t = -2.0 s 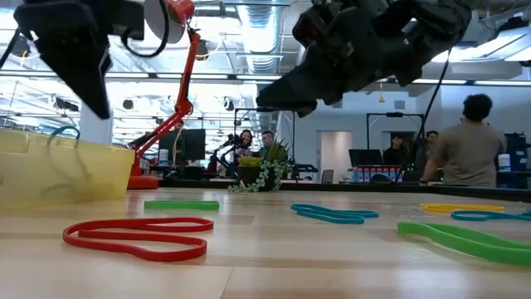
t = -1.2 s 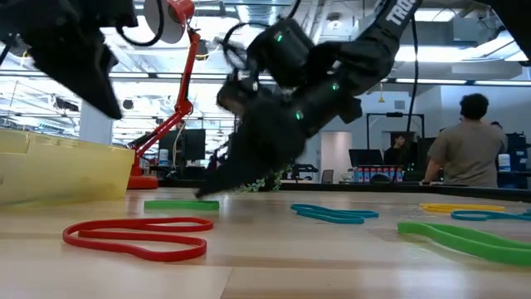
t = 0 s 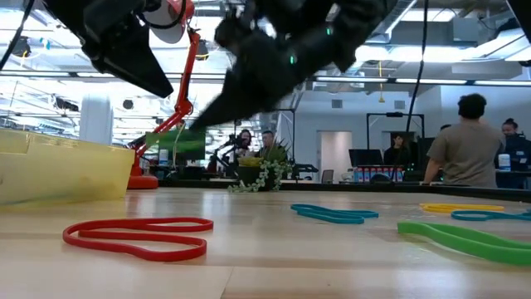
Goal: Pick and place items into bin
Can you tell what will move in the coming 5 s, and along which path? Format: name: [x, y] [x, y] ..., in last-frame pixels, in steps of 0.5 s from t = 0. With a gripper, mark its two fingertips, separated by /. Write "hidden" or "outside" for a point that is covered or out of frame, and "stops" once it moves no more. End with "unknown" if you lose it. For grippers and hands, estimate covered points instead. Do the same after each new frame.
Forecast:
green rubber band: [174, 141] [187, 90] [187, 90] [188, 96] [186, 94] [156, 97] [82, 110] [37, 152] [36, 187] [37, 195] [37, 195]
robot's left gripper: [168, 94]/[172, 93] [172, 92]/[175, 91] [173, 89]/[177, 88] [185, 85]/[188, 84] [189, 94]/[190, 93] [176, 99]/[176, 99] [69, 106]/[69, 106] [47, 142]/[47, 142] [53, 149]/[53, 151] [131, 83]/[132, 81] [199, 56]/[201, 50]
robot's right gripper: [192, 127]/[192, 127] [194, 71]/[194, 71] [208, 97]/[208, 97] [198, 81]/[198, 81] [198, 82]/[198, 82] [216, 108]/[217, 109] [242, 136]/[243, 135] [242, 136]/[243, 135] [241, 135]/[242, 135] [284, 111]/[283, 112] [430, 93]/[420, 100]

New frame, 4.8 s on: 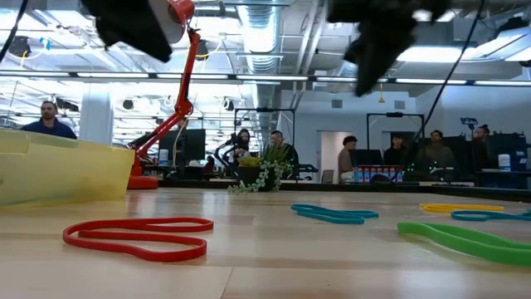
yellow rubber band: [461, 208] [461, 208] [461, 208] [460, 208] [416, 185] [342, 146] [318, 137] [303, 133] [297, 133] [237, 125] [164, 116]
robot's left gripper: [169, 60]/[171, 55] [239, 88]/[241, 83] [258, 110]/[262, 107] [261, 105]/[266, 103] [261, 100]/[266, 99] [291, 72]/[295, 70] [297, 70]/[299, 68] [297, 75]/[300, 73] [297, 76]/[297, 76] [281, 88]/[281, 88] [175, 51]/[175, 51]
robot's right gripper: [366, 92]/[361, 96] [482, 125]/[476, 129] [464, 192]/[462, 191] [460, 216]/[460, 214] [388, 152]/[388, 152] [327, 108]/[327, 108] [310, 76]/[310, 76] [305, 74]/[305, 74] [305, 75]/[305, 75] [312, 91]/[312, 95] [333, 132]/[334, 135]

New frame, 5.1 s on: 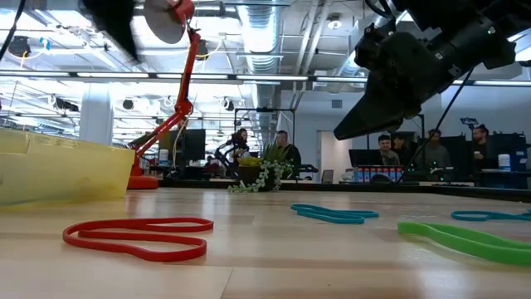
translucent yellow bin: [63, 167] [65, 161] [71, 145] [83, 169] stops
teal rubber band: [43, 194] [42, 190] [40, 180] [46, 201] [46, 201] [46, 201] [46, 201] [45, 201] [44, 201] stops
green rubber band: [37, 195] [38, 190] [40, 179] [51, 199] [51, 199] [51, 199] [51, 199] [51, 199] [50, 199] stops
yellow rubber band: [149, 114] [72, 154] [79, 170] [104, 194] [104, 194] [104, 194] [104, 194] [103, 194] [102, 194] [95, 194] [92, 164]
robot's left gripper: [141, 62]/[141, 62] [50, 128]/[50, 128] [47, 151]/[47, 151] [67, 151]/[66, 153] [68, 151]/[67, 153] [95, 127]/[95, 126] [74, 122]/[64, 119] [40, 180]/[23, 183] [66, 158]/[51, 160] [46, 181]/[30, 185] [63, 131]/[63, 131]

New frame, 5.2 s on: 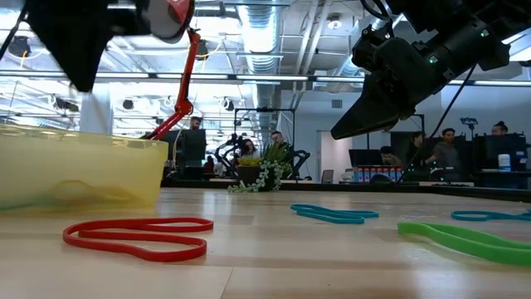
yellow rubber band: [90, 145] [100, 142] [96, 166] [92, 187] [93, 194] stops
teal rubber band: [334, 213] [334, 213] [334, 213] [334, 213] [334, 213] [333, 213] [333, 213] [311, 200] [290, 175] [275, 162] [270, 160]
robot's left gripper: [83, 95]/[83, 95] [89, 68]/[89, 68] [79, 113]/[76, 113] [142, 119]/[138, 122] [223, 73]/[228, 74] [254, 114]/[258, 115] [255, 114]/[259, 116] [257, 120]/[261, 121] [255, 126]/[250, 127] [265, 121]/[261, 123] [261, 128]/[259, 130]
robot's right gripper: [332, 135]/[333, 138] [332, 135]/[333, 138] [332, 135]/[333, 138] [339, 135]/[338, 139] [325, 145]/[322, 149] [304, 214]/[303, 212] [308, 216]/[307, 214] [284, 190]/[284, 190] [283, 152]/[283, 152] [271, 127]/[271, 127] [265, 120]/[265, 120]

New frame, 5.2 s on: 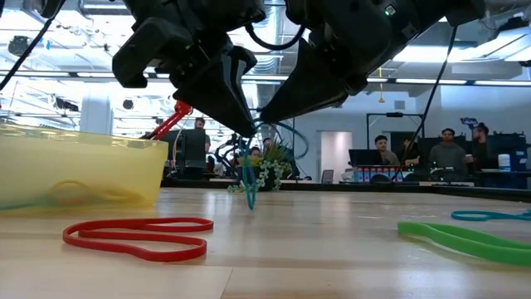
yellow rubber band: [93, 194] [88, 193] [82, 193] stops
teal rubber band: [269, 159] [192, 136] [116, 112] [74, 138] [56, 186] [58, 197] stops
robot's left gripper: [253, 134]/[253, 135] [187, 159]/[187, 159] [127, 73]/[127, 73] [71, 126]/[69, 128] [70, 136]/[56, 141] outside [185, 7]/[187, 2] [234, 71]/[240, 68] [237, 80]/[242, 78] [248, 72]/[252, 69] [249, 71]/[253, 68]
robot's right gripper: [265, 120]/[265, 120] [286, 147]/[288, 147] [287, 151]/[290, 152] [287, 151]/[290, 152] [287, 151]/[290, 152] [417, 94]/[413, 99] outside outside outside [322, 92]/[322, 92] [252, 86]/[252, 86]

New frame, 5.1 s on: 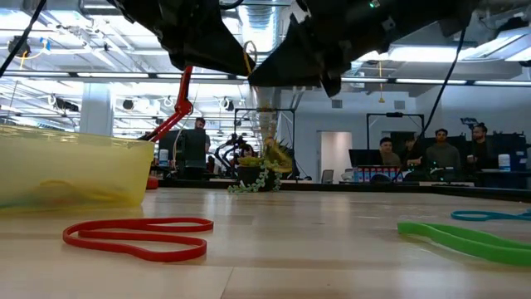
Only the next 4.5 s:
yellow rubber band: [265, 112] [245, 108] [230, 105] [237, 111] [249, 120] [259, 124] [208, 85] [109, 82] [93, 119] [78, 156]
robot's left gripper: [249, 71]/[253, 68] [249, 71]/[253, 68] [249, 71]/[253, 68] [253, 65]/[257, 61] [251, 68]/[254, 65] [242, 62]/[245, 58] outside outside outside outside
robot's right gripper: [251, 83]/[251, 83] [247, 77]/[247, 77] [238, 67]/[238, 67] [239, 81]/[239, 81] [241, 78]/[241, 78] [255, 92]/[255, 92] [219, 20]/[219, 20] [114, 53]/[114, 53] [127, 88]/[132, 93] [196, 96]/[197, 111]

